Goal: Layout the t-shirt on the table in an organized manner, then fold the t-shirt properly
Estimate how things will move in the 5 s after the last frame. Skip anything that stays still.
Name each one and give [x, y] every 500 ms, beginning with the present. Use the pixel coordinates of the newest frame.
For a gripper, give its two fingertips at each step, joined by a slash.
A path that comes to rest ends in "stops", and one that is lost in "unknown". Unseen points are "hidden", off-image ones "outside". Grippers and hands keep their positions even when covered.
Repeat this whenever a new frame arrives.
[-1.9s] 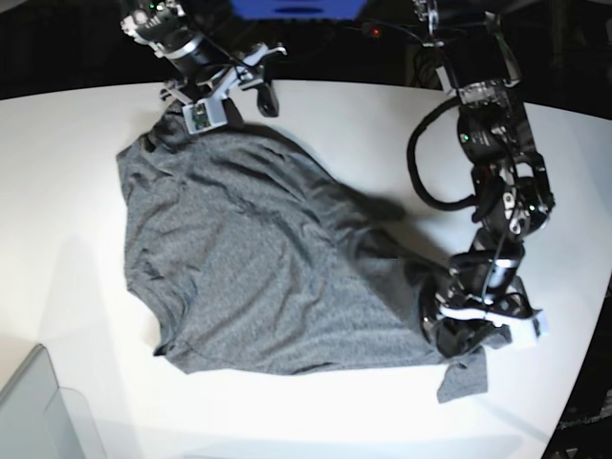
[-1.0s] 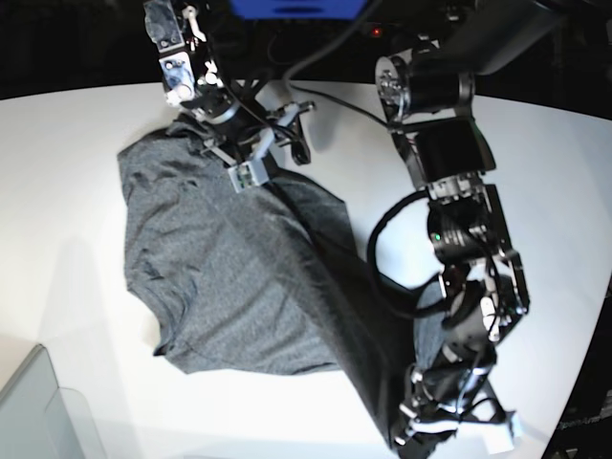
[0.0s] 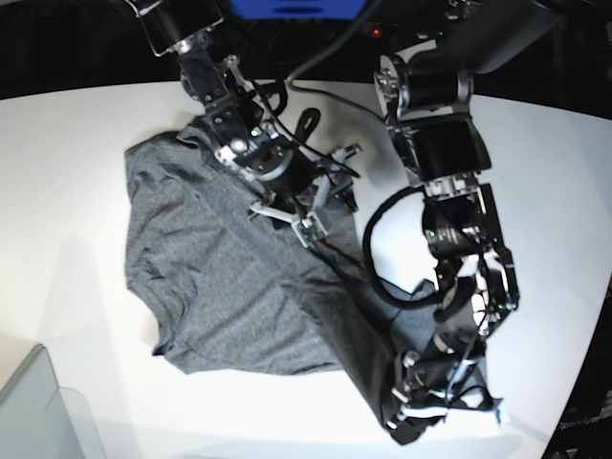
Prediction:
grey long-sleeved t-shirt: [275, 278] [277, 278] [282, 274] [285, 264] [288, 261] [291, 259] [308, 252] [334, 241] [333, 239] [327, 241] [321, 244]
robot's left gripper: [400, 441]/[399, 442] [400, 434]/[399, 435] [399, 431]/[399, 431] [399, 431]/[398, 431] [407, 401]/[406, 402] [466, 347]/[465, 348] [537, 256]/[537, 257] [605, 212]/[605, 213] [564, 205]/[564, 206] [568, 208]/[565, 231] [527, 265]/[521, 289]
robot's right gripper: [352, 202]/[324, 218] [347, 202]/[320, 217] [370, 173]/[368, 175] [410, 108]/[405, 115] [409, 122]/[390, 142] [309, 150]/[285, 163] [258, 165]/[233, 174] [244, 156]/[219, 163] [223, 162]/[198, 168] [203, 191]/[179, 196] [167, 223]/[143, 225]

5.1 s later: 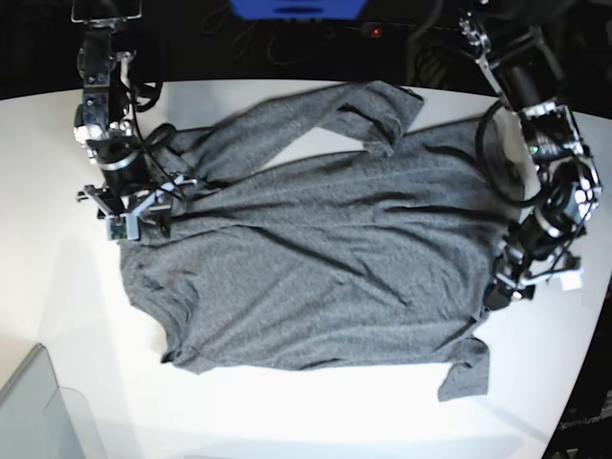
robot's left gripper: [502, 280]/[495, 303] [472, 322]/[451, 341] [497, 338]/[470, 350] [521, 279]/[499, 297] [461, 265]/[439, 277] [445, 272]/[421, 282] [503, 268]/[485, 285] [484, 279]/[465, 295] [483, 277]/[482, 277] [517, 341]/[516, 341] [515, 350]/[481, 355]
robot's right gripper: [167, 231]/[143, 233] [171, 223]/[146, 225] [171, 219]/[147, 221] [169, 217]/[145, 219] [169, 215]/[145, 218] [175, 215]/[151, 217] stops

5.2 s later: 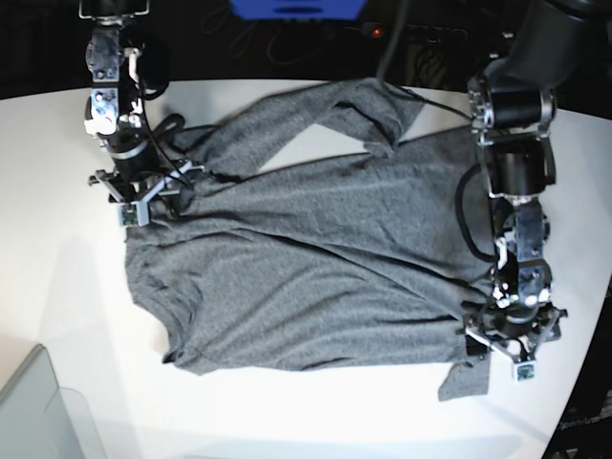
robot's left gripper: [521, 348]/[479, 354] [517, 226]/[492, 238] [535, 188]/[513, 203] [503, 201]/[477, 215] [418, 130]/[392, 140] [436, 120]/[410, 130] [415, 114]/[388, 121] [411, 123]/[410, 123] [439, 158]/[437, 159] [437, 120]/[436, 121] [447, 91]/[446, 91]
robot's right gripper: [176, 213]/[152, 215] [176, 215]/[152, 216] [176, 212]/[152, 214] [179, 214]/[154, 215] [159, 216]/[135, 216] [159, 213]/[136, 213] [160, 212]/[136, 212] [160, 212]/[136, 212] [160, 212]/[136, 212] [159, 214]/[135, 214] [155, 225]/[132, 224]

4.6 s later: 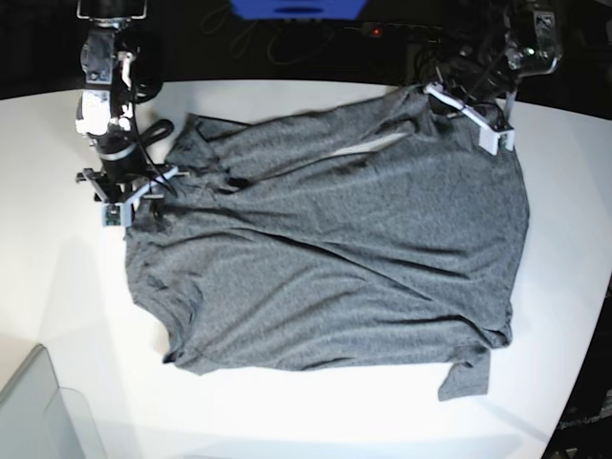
grey long-sleeved t-shirt: [337, 245] [341, 248] [343, 252] [344, 253] [344, 253] stops
robot's left gripper: [436, 109]/[435, 109] [447, 90]/[445, 91] [438, 121]/[437, 121] [409, 131]/[407, 131] [412, 148]/[390, 152] [416, 154]/[393, 158] [457, 171]/[435, 179] [472, 169]/[451, 177] [471, 158]/[450, 166] [458, 130]/[421, 141] [398, 114]/[353, 112]
robot's right gripper: [160, 215]/[137, 215] [154, 233]/[132, 232] [153, 258]/[131, 257] [142, 277]/[118, 276] [165, 205]/[130, 198] [192, 188]/[156, 180] [177, 188]/[176, 187] [172, 236]/[170, 235] [218, 268]/[216, 268] [244, 287]/[226, 289] [236, 261]/[204, 265]

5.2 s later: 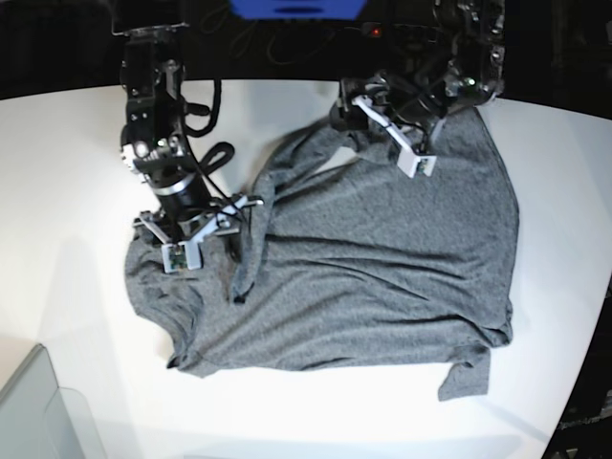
grey long-sleeved t-shirt: [344, 258] [344, 261] [343, 265] [342, 268] [343, 267] [343, 265] [343, 265] [318, 263] stops
robot's left gripper: [381, 122]/[336, 120] [364, 126]/[360, 126] [394, 193]/[393, 193] [523, 219]/[523, 220] [490, 125]/[489, 125] [546, 165]/[546, 165] [540, 154]/[540, 155] [531, 132]/[527, 148] [498, 156]/[494, 176] [435, 130]/[418, 157] [454, 134]/[433, 163]
robot's right gripper: [238, 256]/[206, 260] [227, 249]/[195, 253] [202, 227]/[172, 229] [211, 216]/[182, 217] [201, 237]/[172, 238] [216, 250]/[187, 251] [193, 251]/[165, 251] [149, 241]/[122, 238] [143, 245]/[113, 244] [130, 230]/[93, 228] [127, 222]/[91, 220]

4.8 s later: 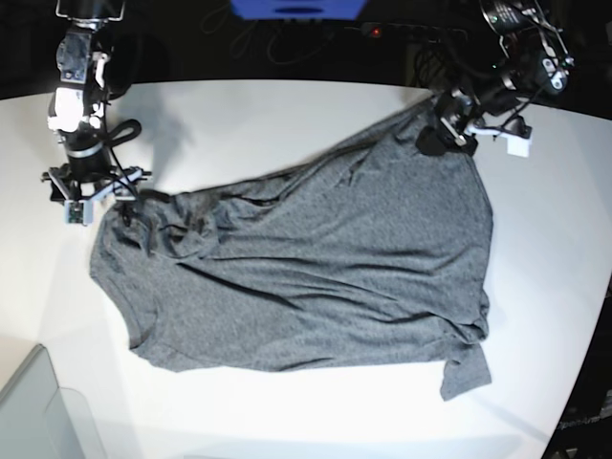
grey long-sleeved t-shirt: [317, 262] [309, 264] [306, 267] [306, 269] [321, 271] [332, 271] [327, 265] [326, 266] [325, 266] [329, 275] [344, 301]
robot's left gripper: [442, 119]/[424, 148] [468, 150]/[444, 179] [468, 171]/[446, 198] [458, 178]/[457, 180] [507, 204]/[506, 205] [546, 273]/[545, 274] [511, 190]/[498, 202] [489, 157]/[465, 187] [460, 178]/[455, 181] [482, 203]/[479, 204] [568, 287]/[565, 288]
robot's right gripper: [127, 221]/[90, 220] [144, 218]/[108, 221] [145, 206]/[111, 207] [142, 210]/[114, 211] [132, 222]/[129, 223] [133, 265]/[130, 265] [132, 245]/[130, 245] [135, 239]/[132, 239] [135, 239]/[133, 239] [129, 252]/[125, 252] [122, 292]/[119, 292]

